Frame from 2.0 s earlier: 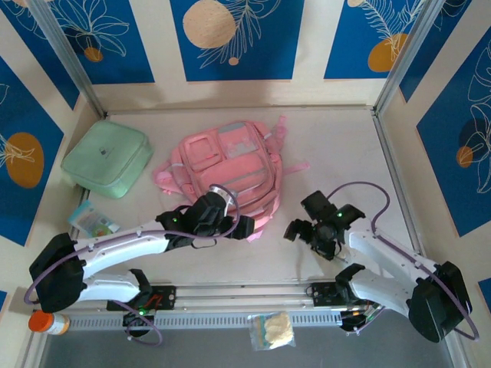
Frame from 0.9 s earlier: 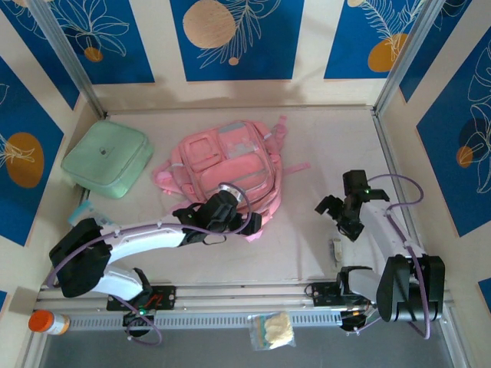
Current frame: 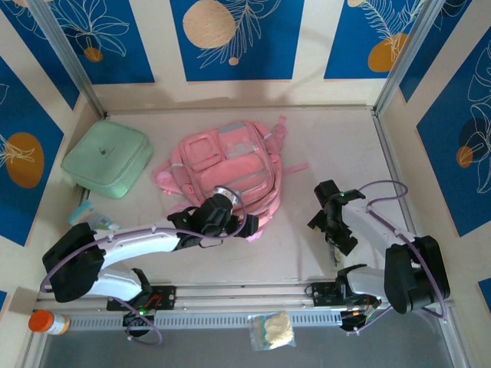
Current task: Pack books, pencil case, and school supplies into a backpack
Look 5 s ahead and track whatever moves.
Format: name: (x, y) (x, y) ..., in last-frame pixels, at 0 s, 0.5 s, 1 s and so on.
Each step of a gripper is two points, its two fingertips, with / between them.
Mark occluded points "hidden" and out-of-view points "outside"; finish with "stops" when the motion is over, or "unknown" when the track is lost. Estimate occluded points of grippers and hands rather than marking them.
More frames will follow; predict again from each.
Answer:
small white stapler: (336, 252) (336, 252) (336, 252) (331, 251) (321, 249) (311, 247) (302, 245) (302, 245) (302, 245) (301, 239) (296, 223)
left gripper: (256, 220)/(256, 224) (255, 221)/(255, 225) (255, 221)/(255, 225) (255, 221)/(255, 225) (255, 221)/(255, 225) (254, 221)/(254, 224) (251, 220)/(251, 224) (251, 219)/(251, 223) (251, 219)/(251, 222) (247, 212)/(247, 216) (244, 202)/(242, 206)
right gripper: (314, 228)/(341, 251) (308, 227)/(338, 251) (318, 230)/(345, 253) (314, 228)/(338, 251) (307, 227)/(330, 252) (298, 233)/(325, 255) (289, 239)/(315, 254) (290, 241)/(312, 252) (292, 242)/(308, 249) (292, 237)/(306, 242) (289, 220)/(302, 225)

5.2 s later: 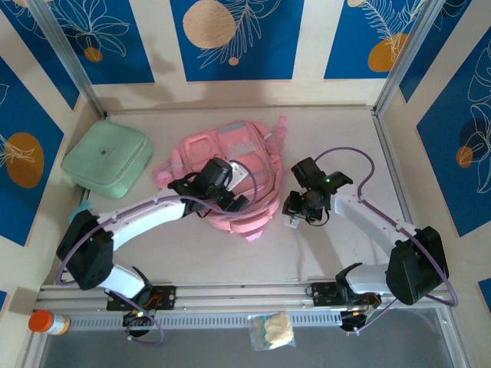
pink backpack: (228, 175) (228, 175) (228, 175) (233, 177) (239, 180) (245, 182) stops
small white stapler: (294, 215) (293, 211) (289, 205) (282, 199) (275, 194) (268, 189) (261, 186) hidden hidden hidden hidden
left gripper: (246, 202)/(244, 205) (242, 195)/(239, 199) (238, 186)/(236, 190) (245, 185)/(243, 189) (252, 184)/(250, 188) (259, 182)/(258, 186) (258, 182)/(257, 186) (258, 182)/(256, 186) (260, 184)/(258, 190) (245, 178)/(244, 189) (229, 184)/(227, 195)
right gripper: (287, 212)/(301, 216) (286, 209)/(301, 214) (282, 203)/(296, 208) (276, 197)/(286, 203) (270, 190)/(277, 199) (264, 184)/(267, 195) (258, 182)/(260, 193) (255, 184)/(259, 197) (262, 189)/(266, 200) (272, 204)/(274, 212) (241, 219)/(243, 228)

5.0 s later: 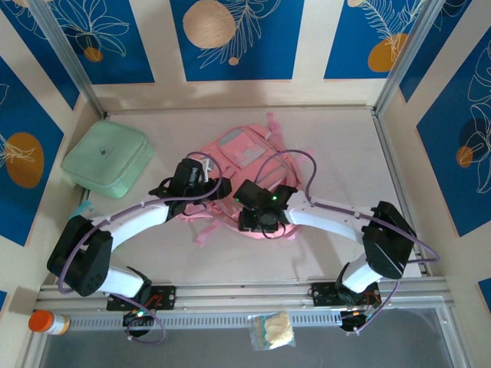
left gripper: (229, 184)/(227, 195) (224, 190)/(222, 199) (219, 191)/(218, 198) (218, 192)/(216, 198) (222, 189)/(221, 193) (219, 183)/(219, 187) (216, 192)/(215, 196) (217, 194)/(216, 198) (217, 195)/(217, 199) (215, 194)/(214, 198) (217, 197)/(216, 202)
right gripper: (241, 219)/(243, 228) (230, 215)/(232, 222) (225, 212)/(226, 218) (219, 212)/(221, 217) (235, 215)/(236, 220) (242, 212)/(243, 219) (226, 212)/(228, 220) (227, 210)/(228, 217) (226, 209)/(227, 214) stops

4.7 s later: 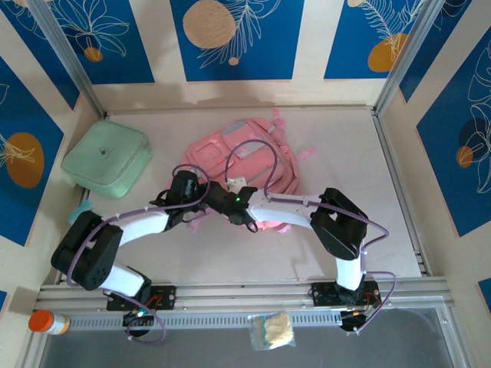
left gripper: (213, 193)/(213, 197) (219, 199)/(218, 205) (221, 197)/(219, 202) (222, 195)/(221, 199) (223, 193)/(222, 197) (223, 192)/(221, 196) (222, 192)/(220, 196) (222, 192)/(220, 195) (222, 191)/(220, 195) (224, 189)/(223, 193) (228, 186)/(226, 189)
right gripper: (224, 207)/(226, 212) (229, 208)/(230, 212) (229, 207)/(230, 211) (229, 206)/(231, 211) (229, 206)/(231, 210) (229, 206)/(231, 210) (229, 206)/(231, 211) (229, 204)/(230, 209) (228, 204)/(229, 209) (233, 206)/(234, 210) (243, 207)/(245, 211)

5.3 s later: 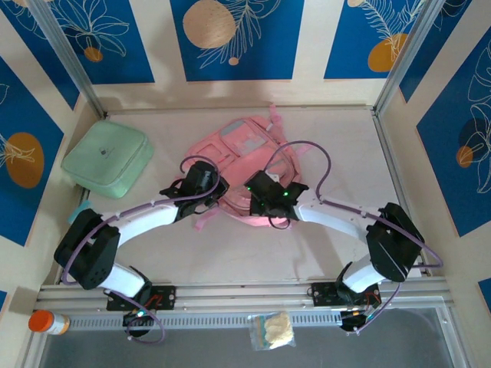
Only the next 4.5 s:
pink backpack: (245, 173) (247, 173) (251, 174) (255, 175) (246, 174) (243, 172) stops
left gripper: (227, 186)/(226, 189) (219, 171)/(217, 175) (221, 181)/(220, 185) (224, 190)/(223, 194) (213, 183)/(211, 187) (204, 173)/(203, 179) (175, 172)/(187, 177) (137, 184)/(169, 183) (140, 185)/(176, 188) (138, 172)/(174, 176)
right gripper: (251, 208)/(252, 212) (239, 207)/(241, 211) (234, 207)/(236, 210) (229, 206)/(230, 210) (236, 211)/(237, 215) (253, 202)/(255, 207) (281, 192)/(290, 199) (312, 188)/(329, 196) (313, 186)/(331, 194) (306, 177)/(327, 184)

